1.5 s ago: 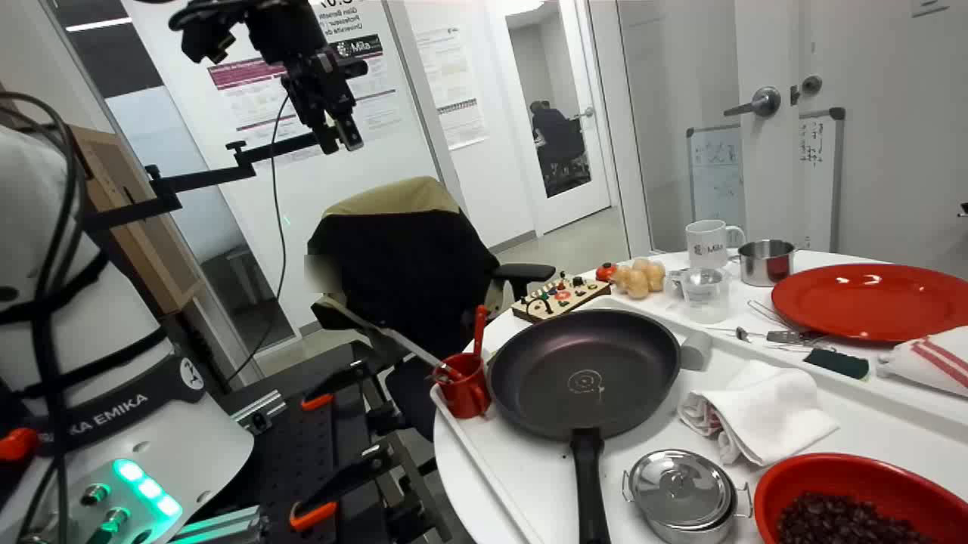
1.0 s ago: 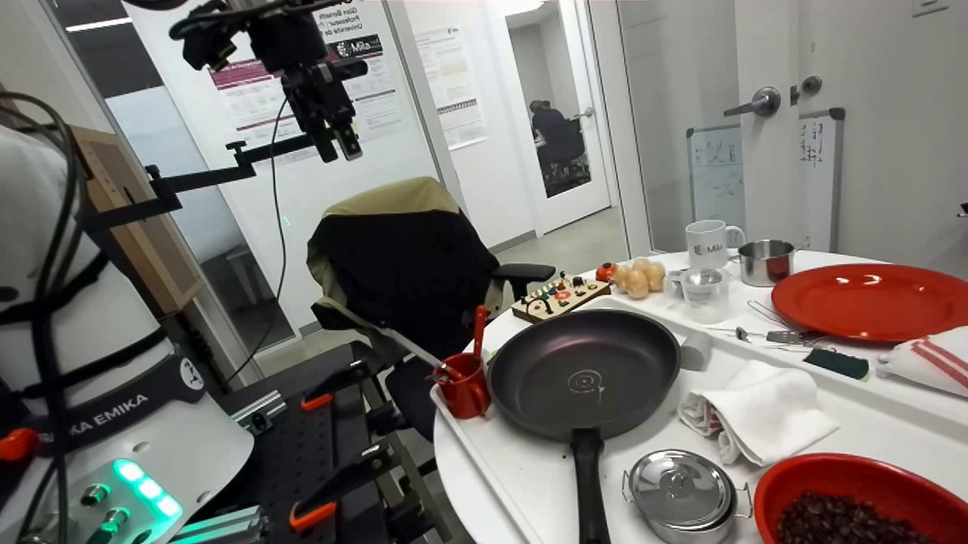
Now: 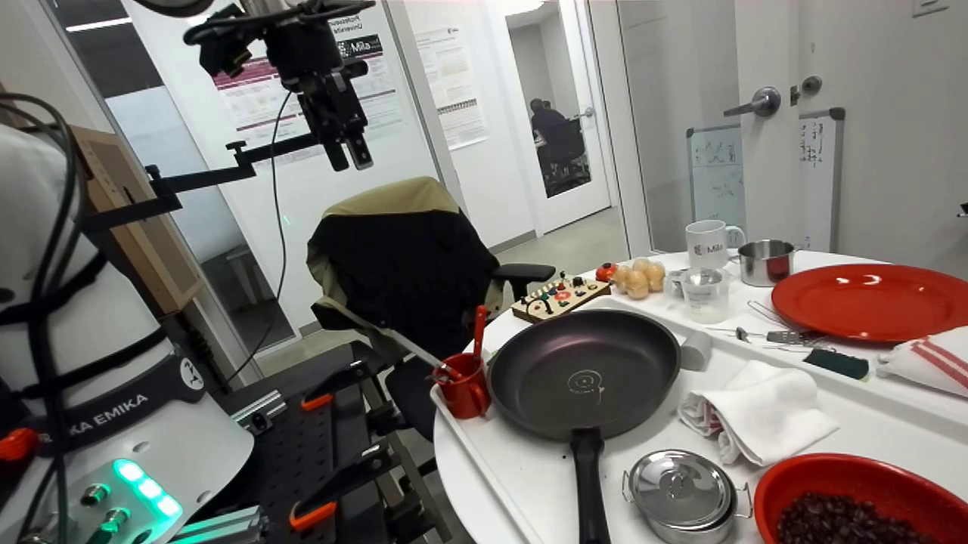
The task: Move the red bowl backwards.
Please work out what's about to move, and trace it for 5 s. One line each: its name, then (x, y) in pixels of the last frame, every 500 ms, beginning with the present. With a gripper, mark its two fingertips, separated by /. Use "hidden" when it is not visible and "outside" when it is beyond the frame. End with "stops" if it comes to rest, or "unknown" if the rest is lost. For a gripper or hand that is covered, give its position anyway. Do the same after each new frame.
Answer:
gripper: (365, 169)/(343, 171) (389, 190)/(367, 191) (429, 197)/(412, 194) (461, 254)/(451, 231) (491, 353)/(466, 305) (558, 416)/(498, 355) (685, 475)/(566, 401) outside/(626, 462) outside/(671, 524) outside/(682, 534) outside/(683, 533)

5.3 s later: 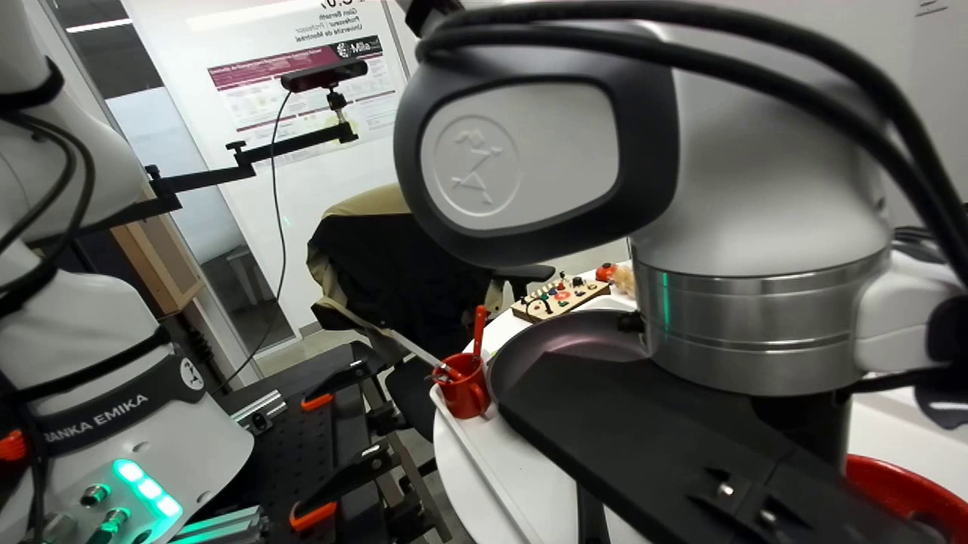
gripper: outside/(680, 538) outside outside outside outside outside outside outside outside outside outside

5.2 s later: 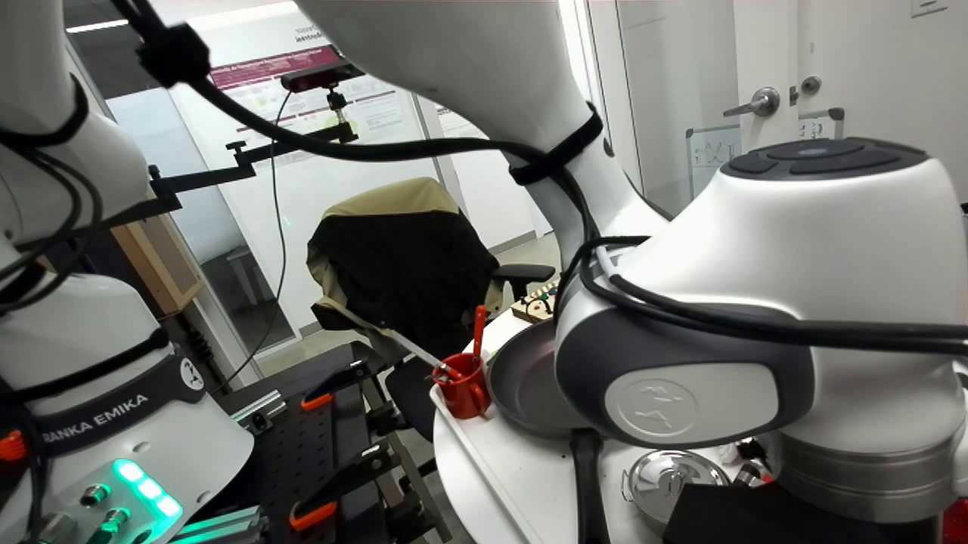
gripper: outside outside outside outside outside/(787, 542) outside/(790, 536) outside/(798, 524) outside/(801, 521) outside/(808, 523) outside/(808, 512) outside/(814, 500)

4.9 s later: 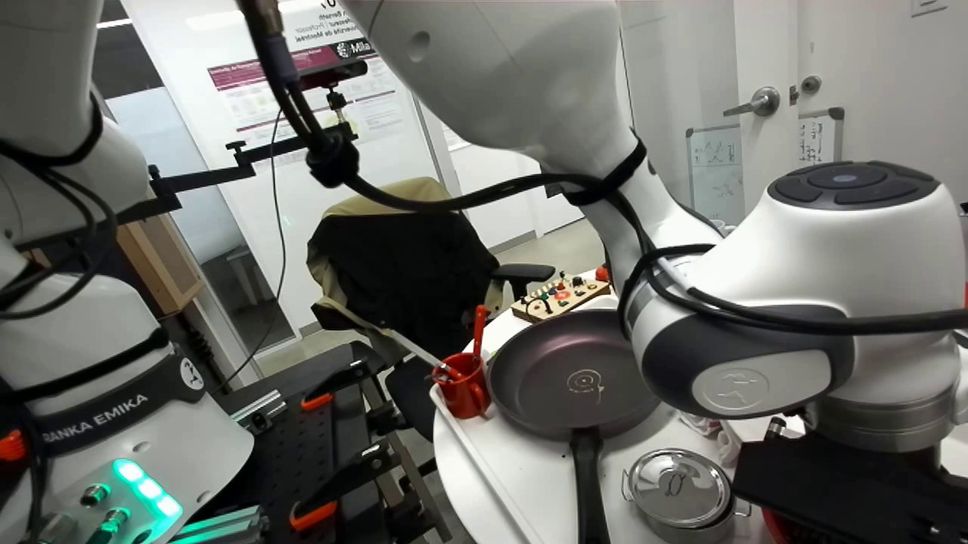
red bowl of beans: (867, 517) (871, 514) (879, 506) (890, 493) (900, 479) (900, 466) (906, 456) (917, 452) (924, 450) stops
gripper: outside/(811, 506) (949, 525)/(820, 484) (955, 512)/(827, 474) outside/(841, 467) outside/(854, 456) outside/(849, 439) outside/(857, 427) outside/(877, 422) outside/(884, 423) outside/(883, 422) outside/(881, 421)

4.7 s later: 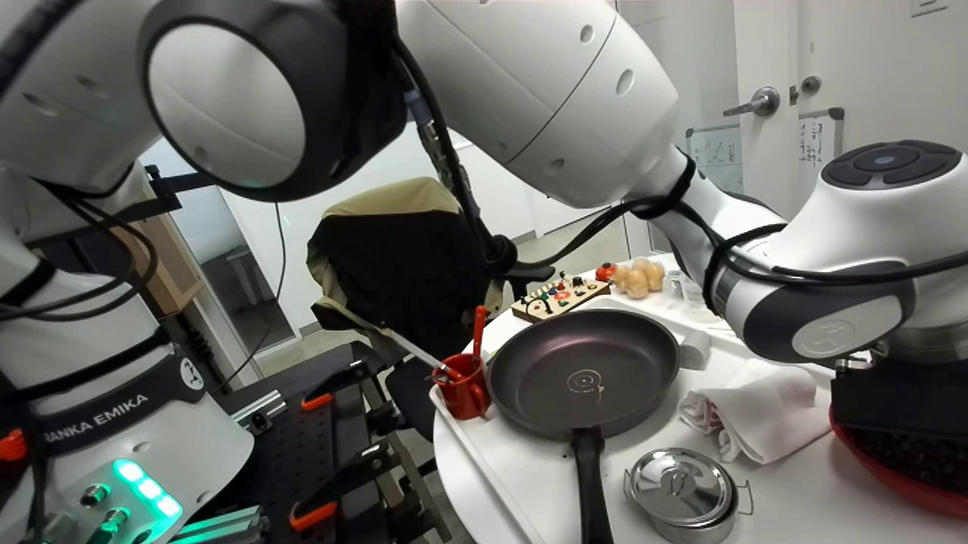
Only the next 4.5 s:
gripper: outside/(881, 421) outside/(881, 421) outside/(890, 428) outside/(931, 422) outside/(953, 418) outside/(963, 425) outside/(950, 419) outside/(929, 374) (965, 336)/(819, 329) (759, 323)/(661, 317)

